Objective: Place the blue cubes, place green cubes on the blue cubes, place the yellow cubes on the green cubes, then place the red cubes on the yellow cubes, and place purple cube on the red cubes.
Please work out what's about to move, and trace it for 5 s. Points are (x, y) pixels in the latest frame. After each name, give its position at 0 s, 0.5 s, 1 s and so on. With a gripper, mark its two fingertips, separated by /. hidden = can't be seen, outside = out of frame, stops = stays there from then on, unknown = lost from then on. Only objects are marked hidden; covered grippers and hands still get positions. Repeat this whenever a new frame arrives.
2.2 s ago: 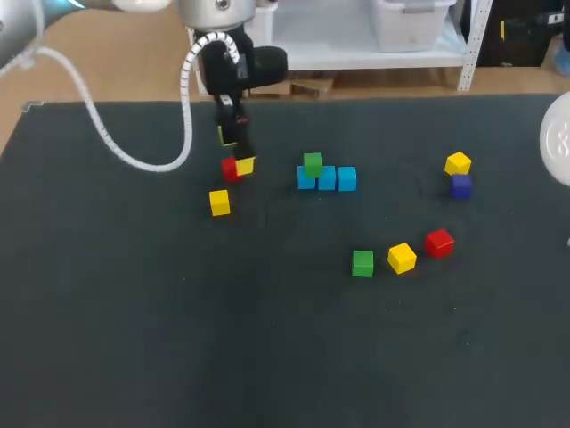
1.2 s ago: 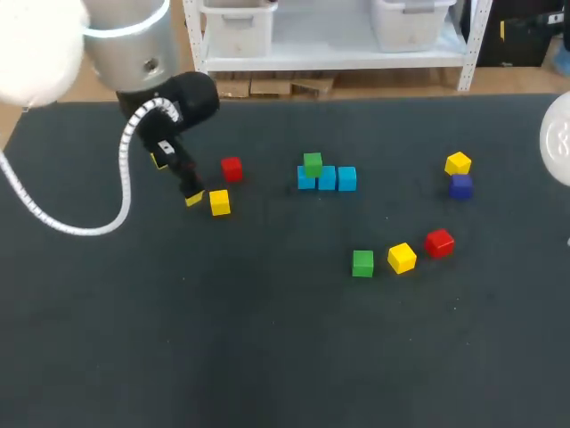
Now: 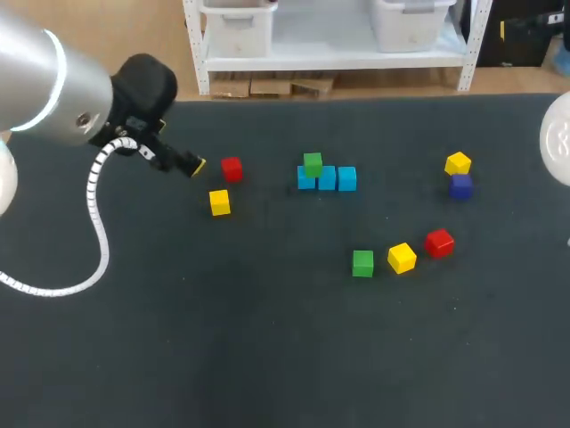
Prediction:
left gripper: (199, 168)/(160, 128) (202, 153)/(162, 114) (205, 141)/(164, 103) stops
right gripper: (502, 31)/(508, 0) (502, 31)/(508, 0) (502, 31)/(508, 0) (496, 40)/(503, 0) (502, 62)/(509, 6) (475, 109)/(486, 53) (452, 146)/(459, 91) (426, 189)/(421, 135) (421, 196)/(415, 144) (405, 210)/(394, 159) (385, 247)/(375, 196)

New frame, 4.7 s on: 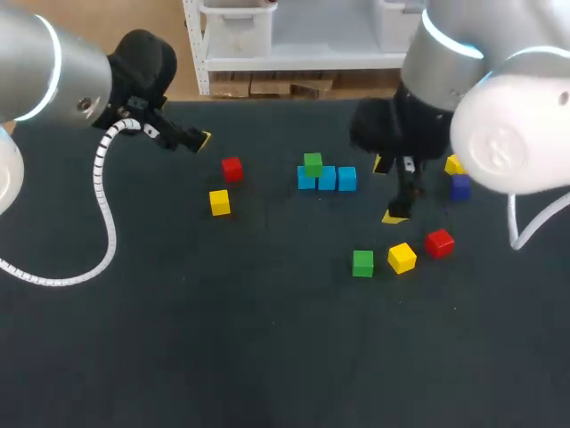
green cube: (362, 264) (362, 264) (362, 264) (362, 264) (362, 257) (377, 227) (371, 194) (360, 172) (350, 165) (343, 163) (344, 166)
right gripper: (394, 218)/(380, 167) (382, 257)/(373, 207) (372, 274)/(368, 226) (366, 280)/(363, 238) (364, 267)/(362, 245) (383, 235)/(376, 214) (377, 201)/(369, 181) (364, 179)/(359, 160) (353, 172)/(349, 154) (347, 169)/(343, 152) (347, 171)/(344, 155)

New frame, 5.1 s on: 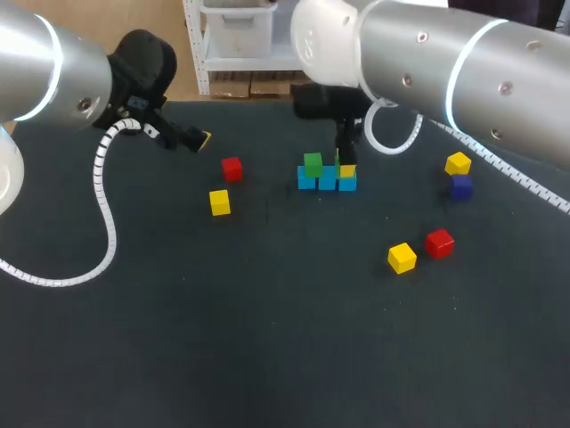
right gripper: (347, 172)/(345, 156) (345, 175)/(342, 160) (345, 175)/(342, 159) (344, 174)/(341, 159) (344, 174)/(341, 159) (344, 176)/(340, 158) (345, 181)/(339, 151) (345, 173)/(340, 145) (343, 170)/(339, 152) stops

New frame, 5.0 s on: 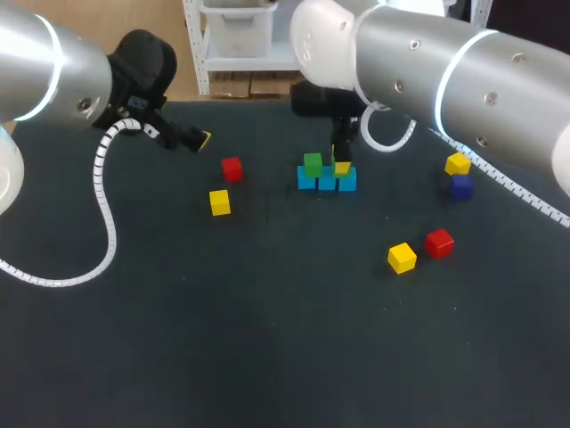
right gripper: (342, 169)/(339, 153) (342, 169)/(339, 153) (344, 168)/(341, 152) (344, 172)/(340, 151) (351, 159)/(346, 128) (366, 163)/(365, 130) (382, 168)/(384, 133) (401, 166)/(406, 131) (420, 164)/(431, 130) (437, 166)/(451, 133) (449, 169)/(464, 136)

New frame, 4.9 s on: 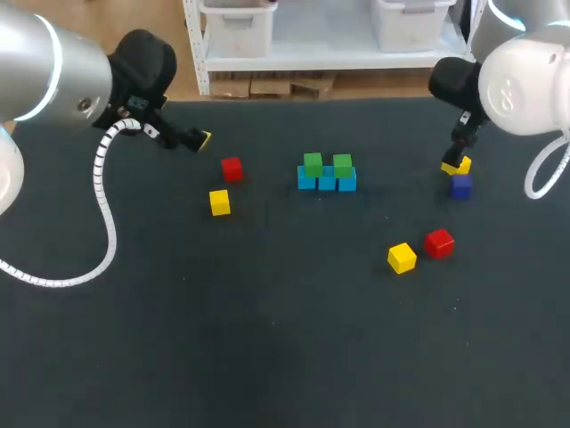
yellow cube: (458, 164) (458, 164) (458, 164) (458, 164) (458, 164) (457, 163) (455, 162) (431, 150) (402, 134) (371, 125) (345, 131)
right gripper: (449, 169)/(464, 136) (448, 169)/(464, 136) (452, 175)/(474, 143) (443, 169)/(472, 141) (440, 169)/(471, 144) (443, 170)/(469, 150) (447, 170)/(466, 155) (427, 157)/(439, 141) (402, 142)/(407, 123) (375, 133)/(374, 112) (351, 138)/(346, 118)

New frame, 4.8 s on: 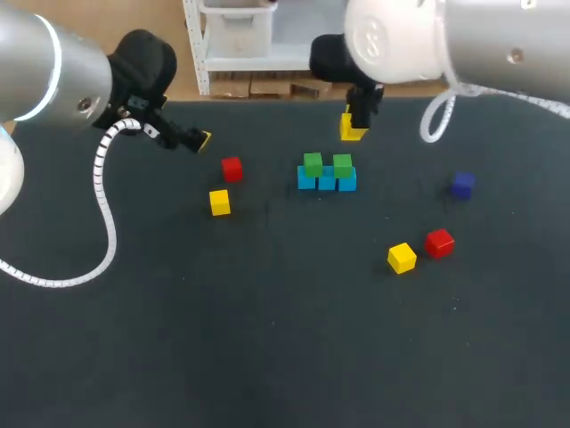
yellow cube: (351, 127) (336, 137) (331, 144) (329, 151) stops
right gripper: (357, 134)/(353, 113) (341, 143)/(337, 124) (335, 149)/(332, 132) (333, 154)/(330, 138) (332, 156)/(329, 141) (332, 156)/(329, 140) (333, 157)/(328, 131) (341, 149)/(336, 117) (365, 147)/(357, 115) (389, 176)/(374, 144) (400, 214)/(380, 177)

